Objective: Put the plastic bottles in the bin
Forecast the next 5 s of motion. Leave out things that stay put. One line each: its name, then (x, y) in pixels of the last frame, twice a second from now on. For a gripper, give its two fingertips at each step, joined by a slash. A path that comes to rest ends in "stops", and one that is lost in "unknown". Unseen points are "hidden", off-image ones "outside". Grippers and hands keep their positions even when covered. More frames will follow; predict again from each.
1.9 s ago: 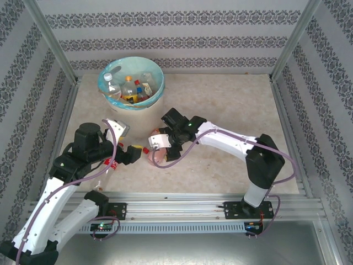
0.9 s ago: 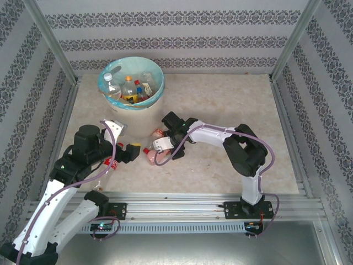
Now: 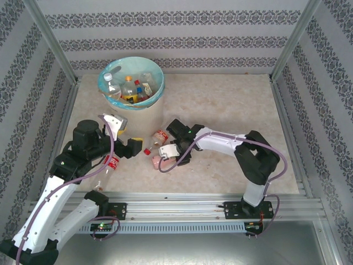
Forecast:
pink plastic bottle: (170, 158) (180, 153) (187, 141) (193, 128) (190, 119) (172, 120) (161, 118) (158, 116) (147, 96) (134, 74) (128, 66)
robot's left gripper: (127, 129)/(143, 140) (127, 121)/(143, 132) (127, 115)/(143, 125) (146, 104)/(156, 119) (166, 106)/(164, 130) (173, 112)/(168, 135) (172, 118)/(168, 133) (168, 116)/(167, 128) (153, 93)/(158, 102) (130, 68)/(140, 72) (124, 58)/(134, 60)
robot's right gripper: (178, 162)/(175, 150) (188, 158)/(187, 145) (197, 156)/(198, 144) (194, 139)/(201, 127) (187, 136)/(190, 121) (167, 143)/(167, 128) (158, 143)/(158, 128) (159, 141)/(161, 122) (189, 127)/(202, 106) (199, 120)/(217, 105) (197, 117)/(216, 102)

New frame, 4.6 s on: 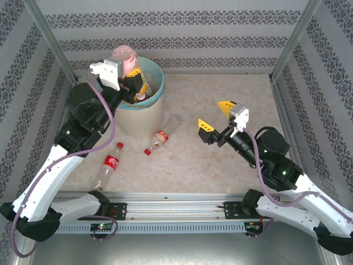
pink plastic bottle: (131, 70) (127, 65) (138, 83) (149, 91) stops
cola bottle with red and yellow label: (164, 134) (164, 134) (164, 134) (171, 140) (179, 146) (182, 150) (180, 148) (177, 145) (174, 141) (172, 139) (173, 142)
robot's left gripper: (128, 66)/(139, 69) (125, 61)/(134, 62) (138, 86)/(146, 87) (128, 72)/(148, 76) (139, 70)/(149, 71) (143, 82)/(153, 83) (150, 74)/(166, 81) (180, 121)/(192, 131) (179, 134)/(191, 144) (173, 130)/(185, 138) (174, 135)/(182, 141)
robot's right gripper: (199, 120)/(217, 104) (199, 116)/(219, 101) (208, 111)/(228, 99) (205, 111)/(225, 100) (201, 112)/(220, 100) (201, 115)/(217, 111) (213, 126)/(229, 128) (228, 126)/(244, 131) (229, 129)/(244, 134) (227, 131)/(242, 135) (227, 131)/(241, 135)

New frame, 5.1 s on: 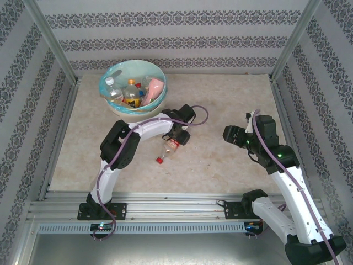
pink plastic bottle: (152, 93) (152, 93) hidden (152, 93) (152, 93) (152, 93) (149, 98) stops
cola bottle with red and yellow label: (174, 142) (181, 129) (170, 95) (139, 77) (136, 86) (138, 92) (134, 98) stops
white bin with blue liner: (135, 100) (135, 100) (135, 100) (135, 100) (135, 100) (135, 100) (131, 106) stops
robot's left gripper: (175, 136)/(183, 141) (187, 120)/(195, 126) (176, 82)/(186, 90) (128, 50)/(140, 52) (128, 66)/(149, 71) (130, 57)/(147, 60) (139, 66)/(146, 68) (133, 67)/(148, 69) (102, 66)/(124, 69) (79, 141)/(101, 137) (96, 170)/(115, 165)
robot's right gripper: (227, 131)/(241, 135) (225, 120)/(239, 123) (198, 106)/(209, 102) (164, 101)/(176, 93) (177, 105)/(191, 97) (177, 107)/(190, 100) (173, 109)/(187, 103) (170, 111)/(184, 105) (168, 113)/(181, 106) (162, 119)/(174, 111) (166, 128)/(177, 120)

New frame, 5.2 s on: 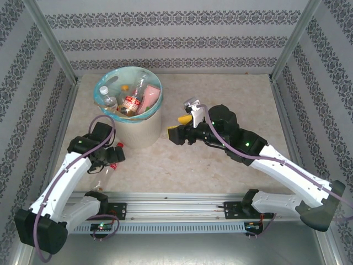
cola bottle with red label: (109, 167) (111, 168) (113, 168) (96, 158) (74, 146) (52, 133) (89, 82) (119, 78) (120, 89) stops
robot's left gripper: (100, 164)/(119, 158) (102, 162)/(122, 156) (107, 168)/(124, 163) (108, 166)/(119, 162) (97, 164)/(107, 158) (46, 134)/(58, 124) (92, 60)/(105, 58) (115, 77)/(127, 78) (117, 89)/(127, 90) (116, 89)/(126, 90) (114, 88)/(130, 90)
robot's right gripper: (167, 129)/(178, 121) (167, 131)/(178, 123) (167, 132)/(178, 123) (167, 133)/(179, 124) (169, 132)/(180, 123) (171, 131)/(182, 122) (172, 126)/(184, 117) (174, 125)/(186, 117) (171, 126)/(184, 118) stops

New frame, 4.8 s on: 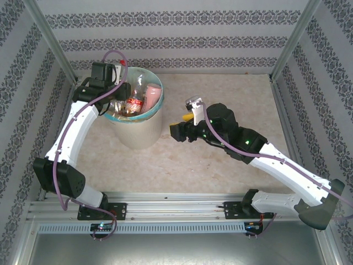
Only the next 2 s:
robot's left gripper: (117, 90)/(127, 90) (113, 83)/(130, 83) (99, 72)/(119, 72) (49, 94)/(70, 84) (68, 134)/(84, 125)
robot's right gripper: (170, 126)/(182, 119) (167, 125)/(179, 118) (167, 122)/(180, 115) (237, 86)/(253, 91) (244, 125)/(261, 130)

